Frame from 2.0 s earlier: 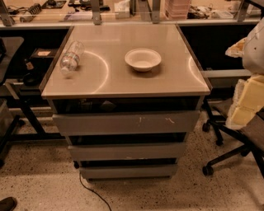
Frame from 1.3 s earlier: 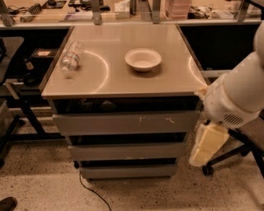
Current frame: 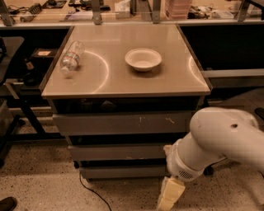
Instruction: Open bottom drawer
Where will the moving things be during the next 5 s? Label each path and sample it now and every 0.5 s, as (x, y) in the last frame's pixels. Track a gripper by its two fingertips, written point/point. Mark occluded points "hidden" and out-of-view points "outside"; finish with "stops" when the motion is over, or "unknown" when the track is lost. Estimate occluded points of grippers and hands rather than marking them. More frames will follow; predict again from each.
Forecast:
robot gripper with yellow fingers: (161, 209)/(164, 148) (156, 209)/(160, 156) (151, 209)/(156, 163) (147, 209)/(153, 167) (144, 209)/(152, 169) (143, 209)/(151, 171) (142, 209)/(151, 172) (142, 206)/(152, 171) (142, 202)/(152, 169) (142, 196)/(152, 167) (142, 194)/(152, 167)

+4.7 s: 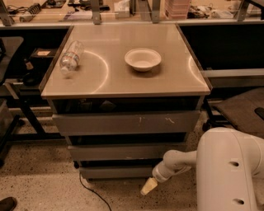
grey bottom drawer: (128, 169) (128, 169) (128, 169) (128, 169) (128, 169) (128, 169) (128, 169) (128, 171) (128, 174) (129, 178) (129, 180)
robot gripper with yellow fingers: (142, 194)/(152, 167) (142, 194)/(152, 167) (141, 191)/(152, 166) (140, 188)/(151, 165) (139, 187)/(149, 164) (138, 186)/(147, 163) (135, 186)/(143, 165) (137, 191)/(144, 169) (139, 196)/(146, 174) (142, 200)/(150, 180) (144, 204)/(151, 183)

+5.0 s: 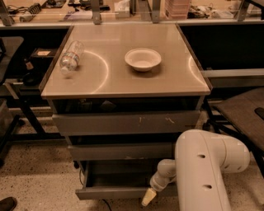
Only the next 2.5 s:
grey bottom drawer: (129, 180) (129, 181) (129, 183) (129, 185) (129, 186) (129, 188)
robot gripper with yellow fingers: (144, 204)/(151, 183) (148, 209)/(154, 188) (153, 209)/(158, 192) (157, 209)/(162, 196) (161, 209)/(164, 198) (164, 209)/(167, 201)

